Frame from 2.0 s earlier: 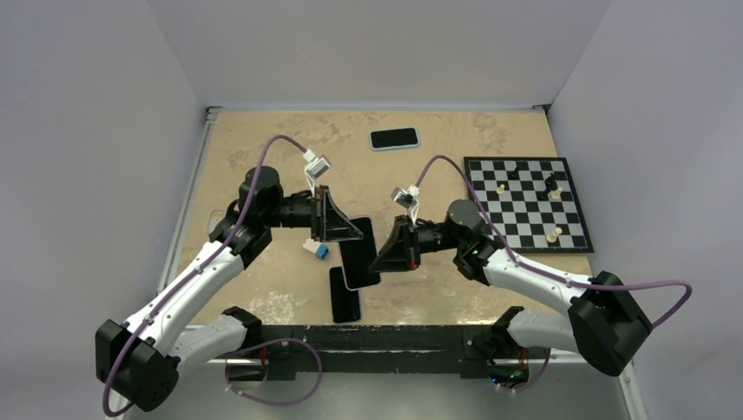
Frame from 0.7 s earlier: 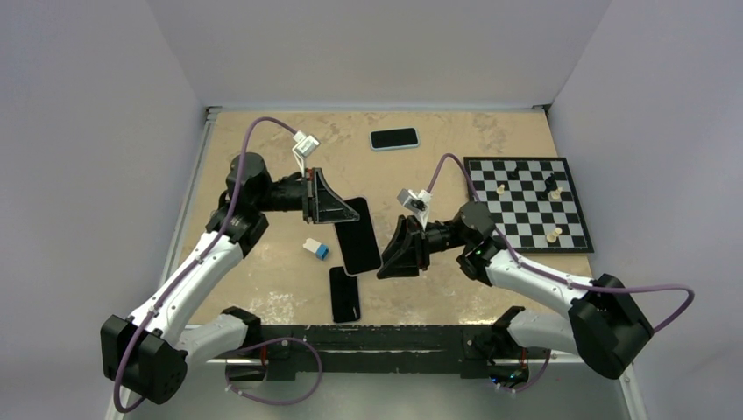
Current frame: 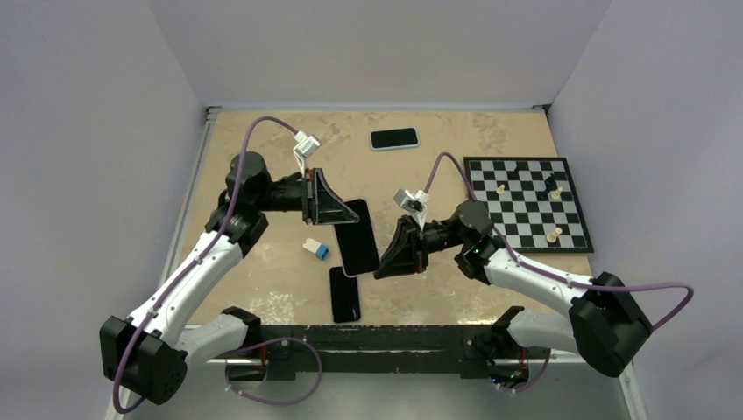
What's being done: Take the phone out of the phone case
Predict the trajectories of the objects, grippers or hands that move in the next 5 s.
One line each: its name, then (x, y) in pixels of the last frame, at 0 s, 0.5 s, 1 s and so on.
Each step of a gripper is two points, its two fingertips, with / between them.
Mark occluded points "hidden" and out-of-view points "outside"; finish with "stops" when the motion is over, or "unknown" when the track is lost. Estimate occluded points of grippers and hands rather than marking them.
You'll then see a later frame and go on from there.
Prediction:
black phone with pink edge: (356, 238) (350, 223) (349, 216) (355, 221) (353, 223) (352, 223) (350, 222) (344, 216) (339, 203) (347, 201) (340, 200)
clear phone case: (356, 238) (350, 223) (349, 216) (355, 221) (353, 223) (352, 223) (350, 222) (344, 216) (339, 203) (347, 201) (340, 200)
robot's left gripper: (359, 215)/(359, 216) (358, 206)/(357, 207) (362, 182)/(361, 183) (373, 201)/(372, 200) (368, 199)/(368, 199) (367, 199)/(367, 200) (365, 199)/(365, 199) (360, 190)/(360, 190) (354, 175)/(354, 174) (356, 174)/(355, 173) (344, 172)/(344, 171)
robot's right gripper: (373, 273)/(373, 272) (355, 265)/(355, 264) (365, 236)/(366, 234) (374, 194)/(374, 194) (364, 249)/(372, 231) (366, 269)/(364, 254) (361, 263)/(360, 258) (350, 247)/(350, 247) (351, 211)/(351, 211) (375, 222)/(387, 213) (364, 235)/(367, 229)

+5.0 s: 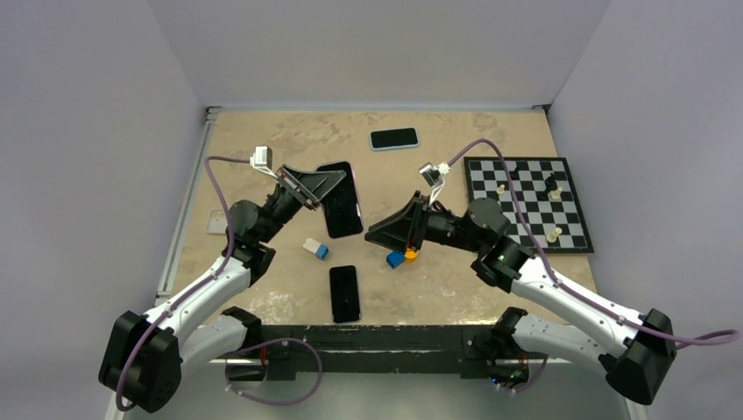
robot's left gripper: (344, 172)/(344, 171) (342, 173)/(342, 172) (341, 173)/(341, 172) (341, 173)/(341, 173) (339, 170)/(338, 170) (341, 171)/(341, 170) (343, 175)/(343, 174) (343, 175)/(343, 174) (343, 174)/(343, 174) (342, 175)/(342, 174) (340, 202)/(345, 210)
robot's right gripper: (365, 235)/(369, 228) (356, 231)/(359, 228) (361, 234)/(364, 231) (359, 235)/(362, 233) (353, 232)/(356, 231) (360, 230)/(362, 228) (359, 228)/(361, 225) (362, 231)/(364, 228) (358, 230)/(360, 227) (347, 223)/(347, 223) (364, 222)/(364, 222)

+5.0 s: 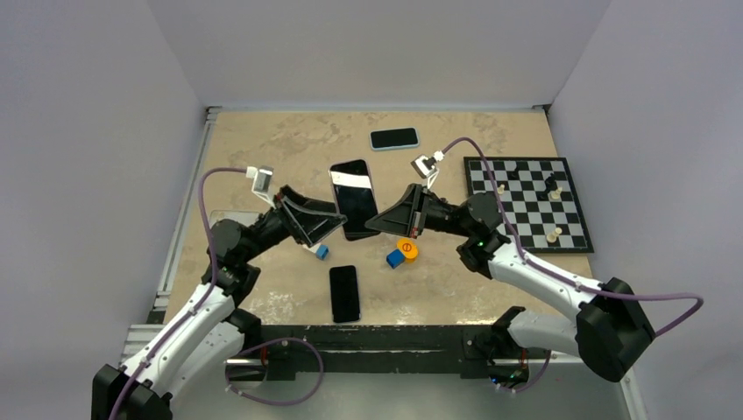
black phone with pink edge: (354, 200) (357, 202) (359, 202) (358, 203) (379, 197) (393, 196) (399, 206) (404, 217) (397, 233) (390, 252) (383, 271)
clear phone case: (354, 200) (357, 202) (359, 202) (356, 203) (305, 208) (259, 209) (245, 197) (242, 188) (237, 192) (241, 195) hidden
robot's left gripper: (341, 205)/(345, 215) (348, 226)/(349, 245) (349, 224)/(351, 241) (349, 212)/(352, 219) (330, 196)/(331, 195) (246, 212)/(247, 210) (253, 187)/(254, 185) (246, 184)/(246, 182) (239, 192)/(240, 176) (234, 203)/(237, 180) (253, 201)/(259, 178)
robot's right gripper: (366, 222)/(366, 222) (369, 225)/(369, 225) (370, 226)/(370, 226) (369, 226)/(369, 226) (374, 227)/(374, 226) (398, 220)/(399, 219) (402, 224)/(403, 223) (415, 236)/(416, 236) (409, 245)/(410, 245) (401, 277)/(402, 277) (396, 288)/(397, 288)

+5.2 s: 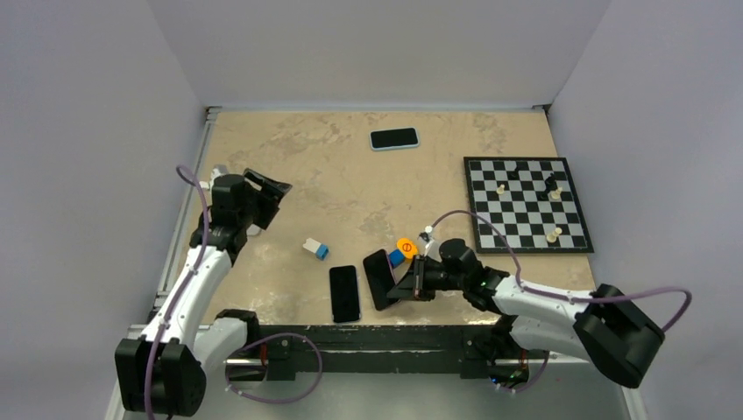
phone in light blue case: (394, 138) (394, 138) (394, 138) (394, 138) (394, 138) (394, 138) (391, 139) (373, 149) (369, 152) stops
robot's left gripper: (277, 207)/(288, 186) (286, 208)/(302, 190) (284, 205)/(303, 191) (285, 201)/(305, 193) (295, 190)/(314, 183) (326, 178)/(343, 164) (320, 171)/(337, 158) (321, 173)/(338, 157) (346, 173)/(354, 156) (354, 163)/(357, 146) (360, 169)/(364, 155)
robot's right gripper: (388, 295)/(389, 295) (374, 303)/(383, 308) (367, 299)/(383, 298) (373, 299)/(394, 296) (403, 155)/(423, 164) (413, 123)/(429, 134) (406, 126)/(415, 136) (367, 166)/(378, 173) (391, 137)/(401, 144) (387, 150)/(392, 153) (381, 155)/(387, 156)

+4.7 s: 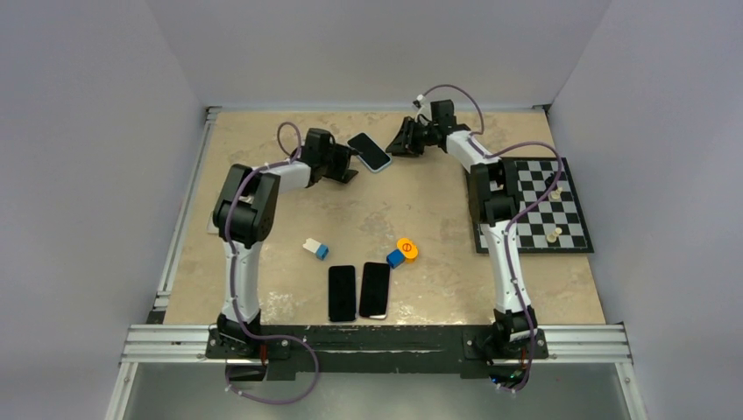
phone in light blue case: (369, 152) (367, 153) (367, 153) (370, 153) (373, 153) (388, 178) (391, 188) (391, 188) (390, 188) (390, 191) (399, 198)
robot's left gripper: (357, 171)/(361, 154) (362, 167)/(366, 155) (356, 170)/(363, 155) (362, 165)/(366, 154) (365, 164)/(366, 160) (375, 190)/(378, 185) (348, 186)/(364, 169) (304, 153)/(329, 149) (285, 155)/(314, 155) stops
robot's right gripper: (386, 152)/(392, 154) (380, 156)/(385, 158) (380, 155)/(386, 157) (383, 157)/(388, 158) (389, 161)/(390, 161) (399, 197)/(402, 198) (394, 195)/(417, 196) (387, 190)/(414, 190) (375, 189)/(403, 188) (377, 192)/(400, 191) (388, 209)/(411, 206)

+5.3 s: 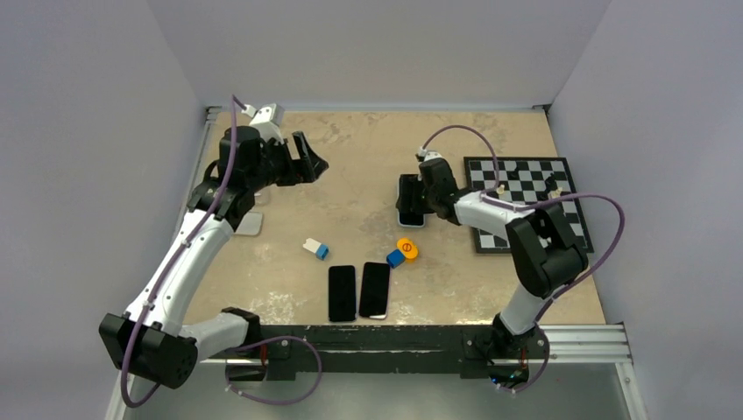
phone in light blue case: (411, 201) (412, 193) (407, 191) (392, 198) (376, 206) (371, 204) (371, 194) (373, 192) (374, 191) (369, 190) (363, 189)
robot's left gripper: (300, 165)/(326, 163) (325, 179)/(346, 174) (345, 199)/(359, 187) (365, 184)/(374, 173) (369, 189)/(375, 182) (370, 192)/(371, 191) (374, 176)/(375, 176) (378, 174)/(378, 174) (378, 174)/(378, 174) (378, 172)/(377, 173) (374, 177)/(372, 177)
robot's right gripper: (400, 204)/(423, 203) (401, 192)/(423, 192) (398, 196)/(419, 195) (380, 205)/(398, 199) (367, 212)/(385, 205) (367, 210)/(385, 202) (386, 231)/(394, 221) (387, 240)/(387, 232) (386, 232)/(385, 225) (381, 230)/(381, 229) (366, 234)/(366, 232)

